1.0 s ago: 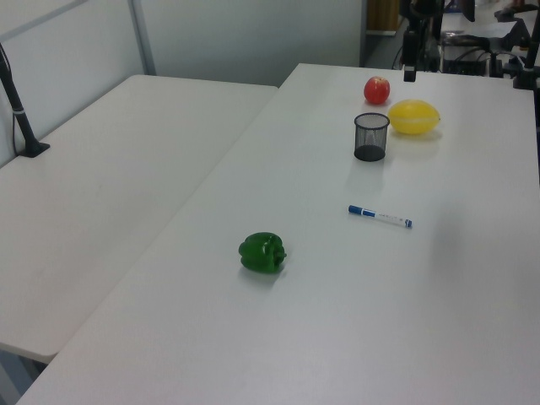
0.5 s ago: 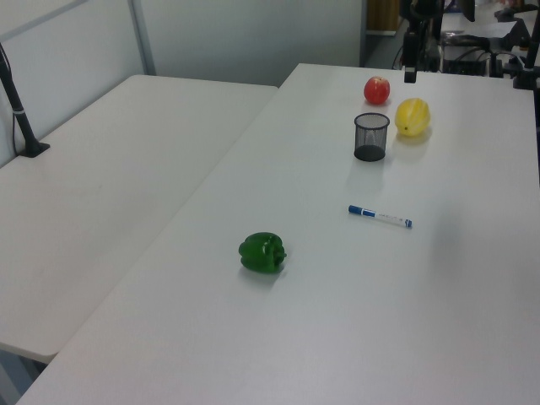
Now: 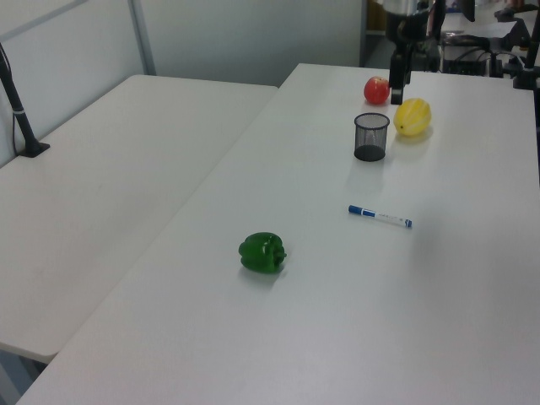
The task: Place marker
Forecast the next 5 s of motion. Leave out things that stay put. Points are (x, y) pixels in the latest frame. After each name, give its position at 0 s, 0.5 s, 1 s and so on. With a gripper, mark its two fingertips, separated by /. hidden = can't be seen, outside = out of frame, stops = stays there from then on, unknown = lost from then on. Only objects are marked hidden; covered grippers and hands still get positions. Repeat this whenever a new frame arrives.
blue and white marker: (380, 217) (380, 217) (380, 217) (380, 217) (380, 217) (381, 214) (382, 213) (380, 205) (378, 175) (393, 128) (399, 108)
gripper: (405, 83)/(397, 101) (393, 123)/(384, 143) (382, 165)/(369, 187) (378, 183)/(367, 205) (374, 194)/(363, 215) (369, 203)/(363, 214) (367, 206)/(364, 211) (364, 207)/(362, 211) (359, 172)/(357, 176) (375, 123)/(372, 127) (381, 107)/(378, 110)

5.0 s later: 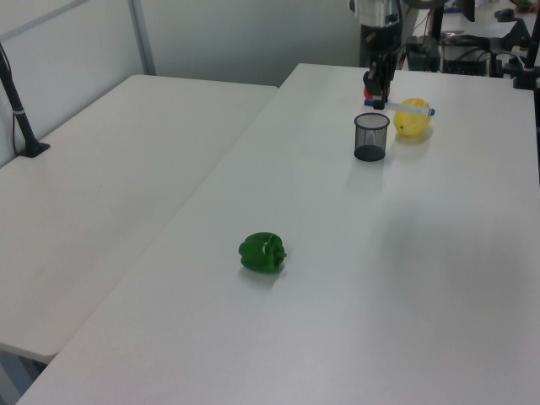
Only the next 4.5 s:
blue and white marker: (399, 107) (403, 82) (385, 73) (373, 77) (365, 91) (360, 104) (359, 110) (366, 127) stops
gripper: (381, 105)/(379, 109) (388, 78)/(385, 81) (372, 64)/(368, 67) (362, 67)/(358, 70) (355, 81)/(352, 84) (349, 92)/(346, 95) (349, 98)/(346, 101) (352, 95)/(343, 105) (352, 91)/(337, 108) (346, 105)/(334, 125)

